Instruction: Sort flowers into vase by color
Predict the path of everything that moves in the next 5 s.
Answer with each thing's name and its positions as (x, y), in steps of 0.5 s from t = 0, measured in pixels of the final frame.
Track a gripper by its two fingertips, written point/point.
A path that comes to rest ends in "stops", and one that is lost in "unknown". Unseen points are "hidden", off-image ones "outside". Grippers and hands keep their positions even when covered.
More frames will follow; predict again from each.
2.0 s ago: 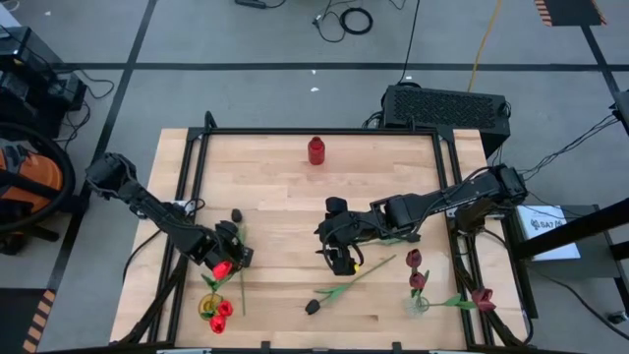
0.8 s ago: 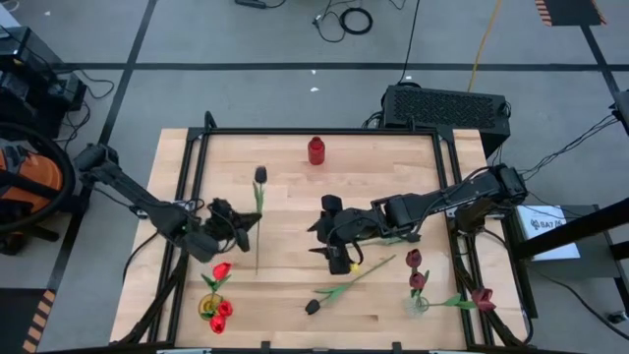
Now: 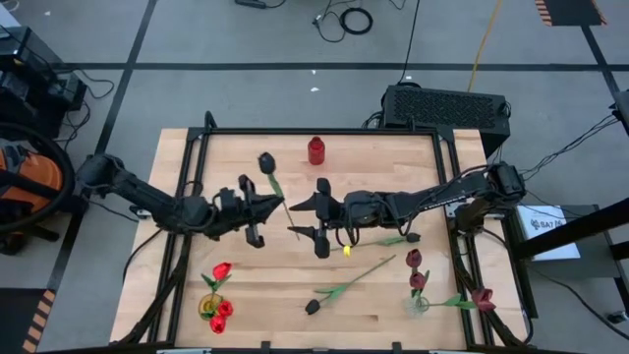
black tulip with green stem: (278, 191) (284, 189) (278, 198) (277, 201) (278, 202) (279, 203) (279, 204) (278, 200) (279, 171) (291, 139) (301, 108)
robot's left gripper: (283, 196)/(283, 197) (290, 200)/(291, 201) (283, 205)/(283, 205) (285, 210)/(285, 211) (285, 212)/(285, 212) (286, 212)/(286, 213) (287, 210)/(288, 221) (290, 206)/(291, 212) (293, 186)/(293, 187) (292, 146)/(292, 146) (311, 120)/(311, 120)
robot's right gripper: (289, 226)/(290, 209) (288, 218)/(288, 208) (296, 229)/(296, 213) (290, 232)/(289, 215) (285, 225)/(285, 215) (286, 218)/(286, 217) (287, 214)/(287, 214) (287, 214)/(287, 214) (304, 206)/(306, 196) (322, 206)/(325, 192) (326, 204)/(328, 193)

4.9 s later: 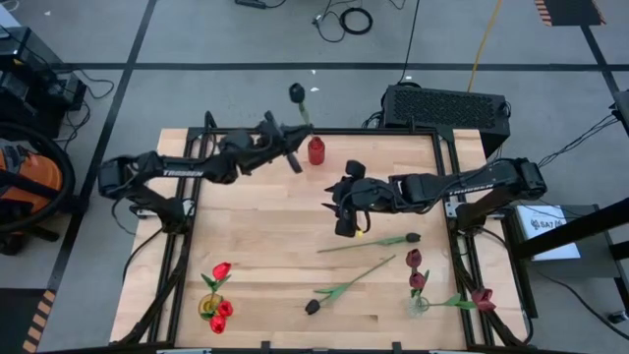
black tulip with green stem: (304, 113) (290, 87) (302, 89) (306, 94) (308, 97) (309, 100) (311, 105) stops
robot's left gripper: (311, 126)/(312, 127) (299, 100)/(300, 100) (309, 101)/(309, 102) (309, 104)/(309, 105) (313, 113)/(314, 114) (313, 117)/(319, 123) (314, 123)/(322, 135) (308, 123)/(319, 135) (303, 129)/(314, 140) (305, 142)/(312, 151) (305, 156)/(309, 167)
robot's right gripper: (322, 203)/(325, 191) (333, 192)/(335, 182) (335, 181)/(337, 171) (335, 180)/(337, 171) (334, 180)/(337, 170) (334, 180)/(337, 170) (334, 180)/(337, 171) (335, 181)/(338, 171) (342, 186)/(344, 176) (342, 198)/(343, 189) (334, 217)/(332, 208)

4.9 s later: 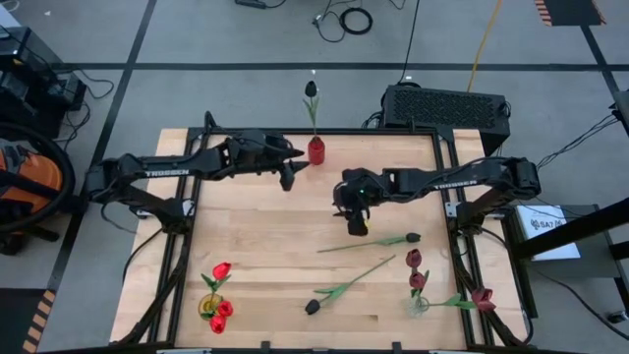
black tulip with green stem: (374, 243) (374, 243) (374, 243) (374, 243) (374, 243) (374, 243) (374, 243) (370, 234) (364, 224) (358, 213) (358, 213)
robot's left gripper: (304, 153)/(309, 163) (309, 170)/(312, 182) (312, 188)/(312, 201) (313, 193)/(312, 206) (313, 197)/(312, 211) (312, 198)/(311, 212) (312, 198)/(311, 212) (313, 204)/(312, 218) (316, 207)/(314, 228) (315, 202)/(314, 222) (309, 198)/(309, 213)
robot's right gripper: (334, 214)/(333, 205) (342, 229)/(340, 220) (351, 246)/(350, 239) (352, 251)/(350, 244) (355, 253)/(354, 246) (358, 251)/(356, 242) (361, 246)/(361, 245) (343, 232)/(343, 232) (338, 220)/(338, 220) (331, 210)/(331, 210) (330, 210)/(330, 210)

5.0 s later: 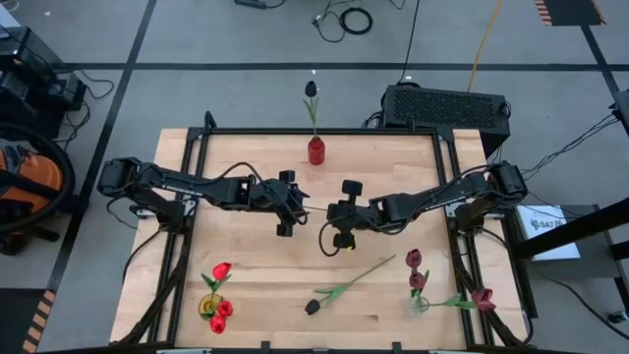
black tulip with green stem: (358, 213) (358, 213) (357, 213) (355, 209) (346, 197) (340, 181) (353, 174) (379, 184) (382, 187) (373, 188) (362, 189)
robot's left gripper: (309, 198)/(309, 213) (306, 198)/(305, 210) (306, 201)/(306, 208) (304, 202)/(304, 203) (295, 195)/(295, 196) (274, 182)/(274, 183) (290, 189)/(290, 190) (319, 196)/(319, 197) (324, 201)/(324, 202) (326, 197)/(326, 201) (305, 184)/(306, 199)
robot's right gripper: (330, 210)/(330, 210) (330, 210)/(330, 210) (330, 210)/(330, 210) (332, 210)/(333, 205) (348, 205)/(352, 190) (350, 206)/(354, 191) (338, 198)/(341, 184) (344, 202)/(345, 187) (346, 197)/(348, 187) (345, 193)/(345, 192) (339, 192)/(339, 192)

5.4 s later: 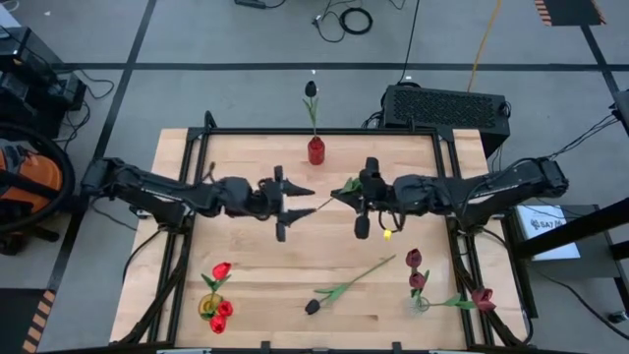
black tulip with green stem: (349, 190) (340, 193) stops
robot's left gripper: (314, 192)/(316, 208) (326, 189)/(329, 209) (328, 199)/(329, 204) (328, 201)/(328, 202) (328, 201)/(328, 201) (329, 201)/(329, 203) (328, 202)/(328, 212) (328, 194)/(329, 204) (332, 197)/(332, 208) (335, 197)/(336, 207) (336, 196)/(337, 203)

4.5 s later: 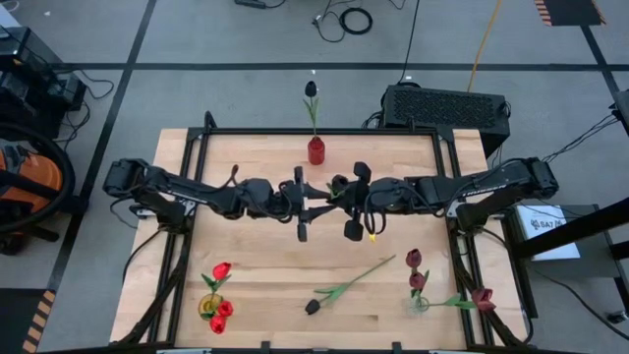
black tulip with green stem: (336, 192) (337, 191) (336, 187) (326, 167) (318, 145) (319, 133) (319, 125) (317, 121) (316, 118) (315, 119) (315, 127)
robot's left gripper: (335, 197)/(336, 207) (336, 196)/(337, 203) (336, 196)/(337, 197) (325, 181)/(325, 182) (319, 143)/(319, 144) (321, 133)/(322, 134) (320, 128)/(320, 129) (317, 124)/(318, 125) stops
robot's right gripper: (327, 200)/(327, 200) (328, 201)/(328, 200) (328, 204)/(329, 198) (344, 200)/(346, 190) (356, 199)/(357, 189) stops

